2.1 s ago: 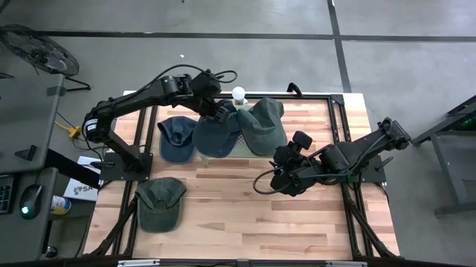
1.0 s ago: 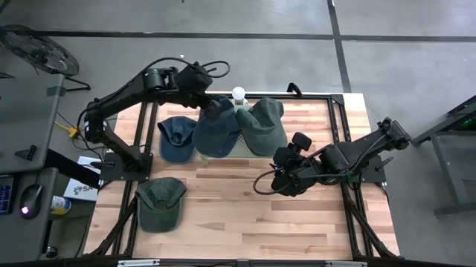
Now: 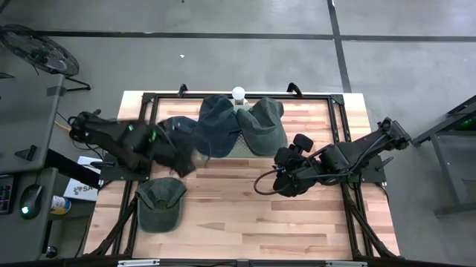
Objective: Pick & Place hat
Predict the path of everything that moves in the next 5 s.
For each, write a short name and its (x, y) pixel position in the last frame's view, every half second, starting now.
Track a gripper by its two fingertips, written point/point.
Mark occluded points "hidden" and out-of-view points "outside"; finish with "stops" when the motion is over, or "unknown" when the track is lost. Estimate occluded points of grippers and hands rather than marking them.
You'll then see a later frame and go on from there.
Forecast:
dark green cap: (159, 204) (159, 204) (159, 204) (158, 204) (157, 205) (156, 205) (187, 208) (217, 211) (238, 202) (256, 196) (266, 193)
robot's left gripper: (187, 143)/(191, 150) (184, 174)/(188, 180) (183, 184)/(187, 189) (182, 188)/(187, 192) (180, 190)/(185, 194) (178, 195)/(179, 195) (202, 211)/(202, 211) (221, 221)/(221, 221) (235, 212)/(234, 213) (246, 208)/(246, 208) (248, 216)/(248, 216)
robot's right gripper: (273, 166)/(279, 155) (276, 166)/(281, 154) (278, 165)/(283, 154) (279, 166)/(283, 154) (279, 166)/(283, 155) (279, 166)/(283, 155) (279, 167)/(283, 155) (276, 182)/(277, 169) (275, 197)/(276, 183) (284, 208)/(288, 194) (279, 197)/(287, 185)

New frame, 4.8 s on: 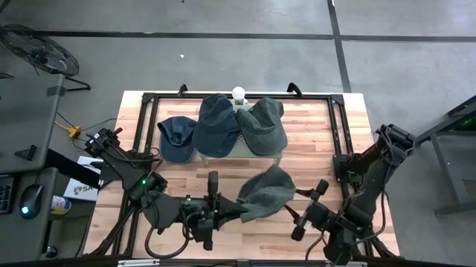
dark green cap: (266, 194) (265, 193) (264, 194) (262, 199) (259, 203) (259, 202) (265, 185) (272, 159) (281, 113) (268, 130) (255, 147)
robot's left gripper: (248, 211)/(248, 212) (248, 212)/(248, 213) (247, 207)/(247, 207) (247, 211)/(247, 212) (246, 219)/(246, 220) (246, 218)/(246, 220) (243, 189)/(243, 199) (207, 174)/(213, 183) stops
robot's right gripper: (280, 201)/(287, 188) (275, 200)/(282, 188) (272, 203)/(279, 190) (269, 211)/(274, 195) (264, 214)/(267, 198) (265, 206)/(266, 205) (271, 185)/(271, 185) (282, 156)/(283, 156) (295, 110)/(295, 110) (292, 110)/(292, 110) (261, 149)/(261, 149)

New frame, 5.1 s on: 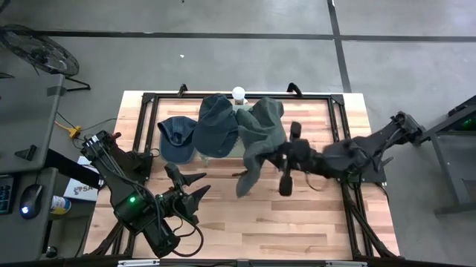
dark green cap: (253, 151) (257, 136) (263, 131) (260, 122) stops
robot's left gripper: (206, 173)/(210, 184) (206, 175)/(210, 186) (206, 172)/(210, 183) (206, 172)/(211, 184) (206, 173)/(211, 184) (206, 173)/(211, 184) (206, 174)/(211, 185) (199, 166)/(204, 177) (191, 160)/(195, 171) (198, 171)/(200, 182) (195, 185)/(197, 195)
robot's right gripper: (257, 151)/(257, 151) (265, 126)/(265, 126) (277, 118)/(277, 118) (269, 110)/(269, 110) (267, 108)/(267, 108) (265, 110)/(267, 109) (268, 109)/(275, 105) (286, 119)/(291, 112) (290, 148)/(293, 139) (292, 172)/(295, 161) (281, 191)/(284, 180)

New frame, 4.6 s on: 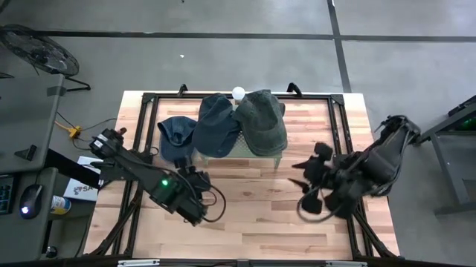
blue denim cap: (178, 139) (178, 139) (178, 139) (178, 139) (178, 139) (178, 139) (178, 139) (180, 138) (175, 139) (185, 173) (201, 217)
robot's left gripper: (198, 173)/(201, 183) (196, 188)/(198, 197) (186, 178)/(190, 186) (183, 167)/(187, 174) (184, 162)/(189, 169) (182, 157)/(187, 163) (182, 155)/(188, 162) (183, 152)/(188, 157) (179, 157)/(180, 157) (179, 190)/(179, 191) (186, 228)/(186, 228)
robot's right gripper: (289, 178)/(292, 166) (281, 192)/(283, 181) (283, 196)/(285, 185) (282, 196)/(285, 185) (282, 196)/(285, 185) (282, 196)/(285, 185) (282, 195)/(284, 184) (282, 196)/(284, 184) (283, 198)/(285, 186) stops

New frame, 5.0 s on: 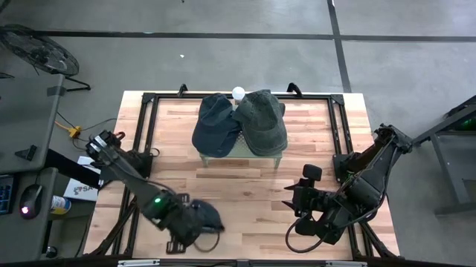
blue denim cap: (201, 217) (226, 218) (249, 221) (270, 227) (291, 234) (292, 256) (279, 259) (275, 260) (284, 257) (292, 254) (297, 256)
robot's left gripper: (186, 228)/(186, 228) (199, 242)/(199, 243) (216, 216)/(216, 217) (218, 208)/(218, 209) (233, 239)/(233, 239) (238, 255)/(238, 256) (221, 262)/(221, 262) (223, 257)/(223, 257) (227, 253)/(227, 254) (234, 247)/(234, 247) (237, 241)/(236, 243)
robot's right gripper: (283, 201)/(285, 189) (282, 202)/(284, 190) (281, 202)/(283, 191) (277, 195)/(280, 183) (265, 200)/(269, 190) (257, 208)/(261, 198) (268, 215)/(271, 202) (285, 227)/(286, 211) (283, 234)/(282, 218) (287, 243)/(284, 227) (284, 237)/(284, 236)

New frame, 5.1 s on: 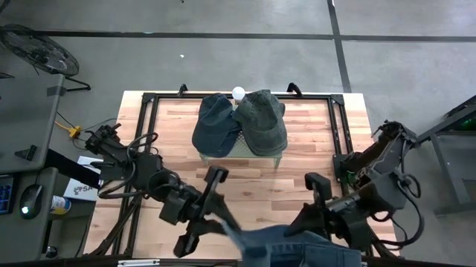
blue denim cap: (297, 257) (267, 194) (247, 161) (238, 146) (233, 146) (231, 147) (230, 148) (225, 149) (213, 146) (224, 128) (238, 126)
robot's left gripper: (244, 230)/(241, 236) (244, 169)/(245, 180) (213, 158)/(220, 167) (201, 159)/(209, 169) (200, 154)/(213, 176) (215, 148)/(227, 171) (218, 153)/(224, 164) (219, 156)/(219, 156) (207, 142)/(207, 142) (202, 100)/(202, 100) (227, 104)/(227, 104)
robot's right gripper: (281, 231)/(281, 230) (273, 188)/(273, 188) (262, 163)/(262, 163) (257, 160)/(257, 160) (252, 158)/(253, 158) (251, 161)/(251, 160) (251, 161)/(251, 161) (250, 163)/(250, 163) (260, 157)/(263, 146) (271, 152)/(275, 140) (273, 153)/(276, 141)

